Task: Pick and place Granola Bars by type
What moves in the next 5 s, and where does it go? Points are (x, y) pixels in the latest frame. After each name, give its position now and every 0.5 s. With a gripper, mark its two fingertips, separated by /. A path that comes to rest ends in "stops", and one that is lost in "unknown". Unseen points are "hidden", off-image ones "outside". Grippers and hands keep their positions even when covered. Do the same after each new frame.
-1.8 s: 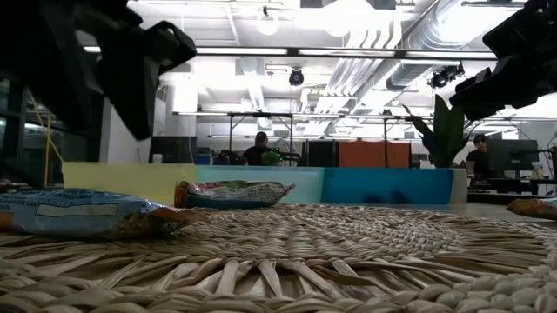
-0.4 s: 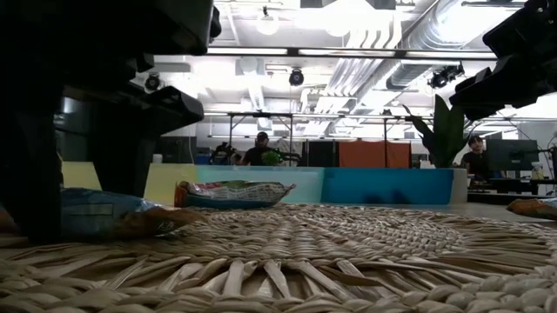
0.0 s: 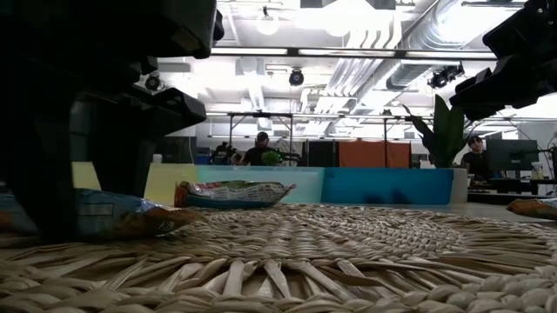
light blue granola bar: (87, 215) (91, 213) (144, 43) hidden hidden hidden hidden (158, 52) (162, 89) (162, 139) (162, 164)
round woven placemat: (277, 230) (273, 230) (264, 230) stops
robot's left gripper: (112, 247)/(46, 262) (98, 240)/(74, 245) (177, 63)/(165, 55) outside outside outside outside (159, 13)/(163, 13) (173, 96)/(177, 96) (169, 142)/(173, 141) (168, 172)/(173, 172)

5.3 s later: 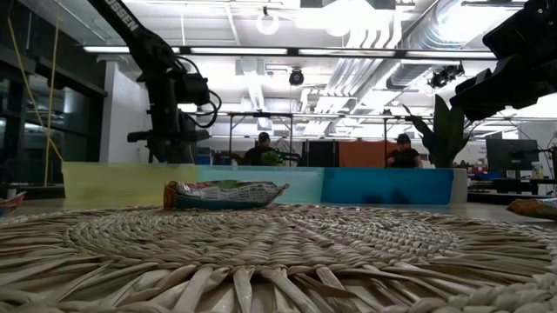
robot's left gripper: (170, 173)/(175, 173) (170, 174)/(175, 174) (171, 173)/(184, 173) (193, 127)/(203, 122) (187, 64)/(187, 49) (146, 21)/outside (74, 9)/outside (43, 30)/outside outside outside outside

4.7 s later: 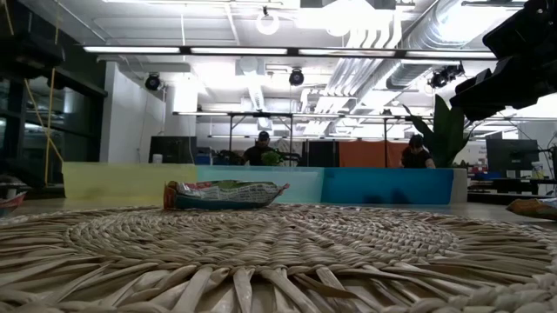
teal and red granola bar: (2, 207) (2, 207) (2, 207) (2, 207) hidden (0, 197) (18, 108) hidden hidden hidden hidden
robot's left gripper: outside outside outside outside outside outside (17, 137)/outside outside outside outside outside

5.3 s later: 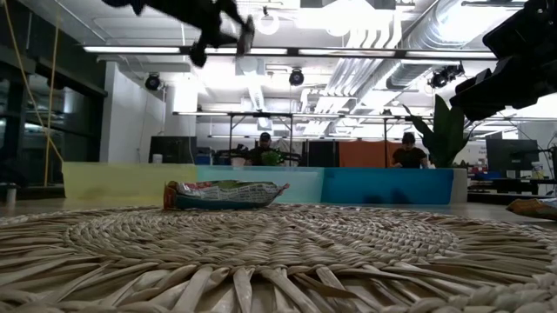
teal and red granola bar: (245, 38) (245, 110) (243, 154) hidden hidden hidden hidden hidden hidden hidden hidden
robot's left gripper: (250, 39)/(254, 30) (243, 120)/(250, 114) (245, 159)/(254, 156) (236, 171)/(245, 169) (235, 173)/(257, 167) (246, 143)/(256, 130) (254, 130)/(262, 115) (250, 166)/(259, 157) (251, 194)/(259, 185) (253, 196)/(263, 186) (259, 194)/(267, 186)

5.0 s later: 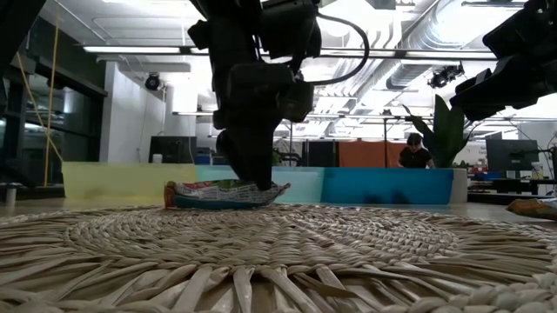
teal and red granola bar: (225, 195) (230, 197) (224, 194) (234, 157) (246, 107) (252, 50) (253, 22) (254, 37) (252, 88) (250, 149) (250, 169)
robot's left gripper: (259, 194)/(267, 186) (262, 207)/(266, 203) (259, 206)/(262, 204) (266, 158)/(269, 154) (269, 106)/(276, 103) (264, 40)/(271, 38) (257, 13)/(264, 12) (260, 23)/(266, 22) (253, 84)/(259, 83) (257, 144)/(262, 143) (260, 168)/(266, 168)

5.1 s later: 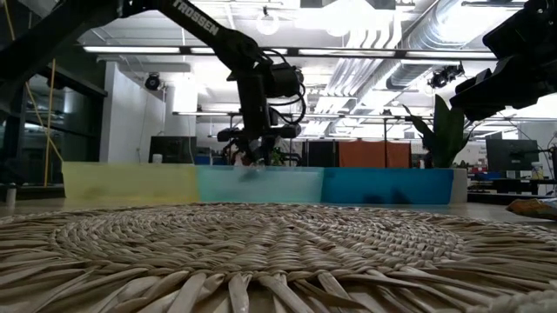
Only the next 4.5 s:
robot's left gripper: (261, 168)/(267, 168) (261, 169)/(275, 168) (264, 146)/(282, 143) (272, 76)/(287, 68) (258, 62)/(271, 50) (217, 41)/(221, 19) (186, 58)/(186, 35) (182, 78)/(179, 53) (177, 75)/(171, 48) (171, 88)/(166, 63)

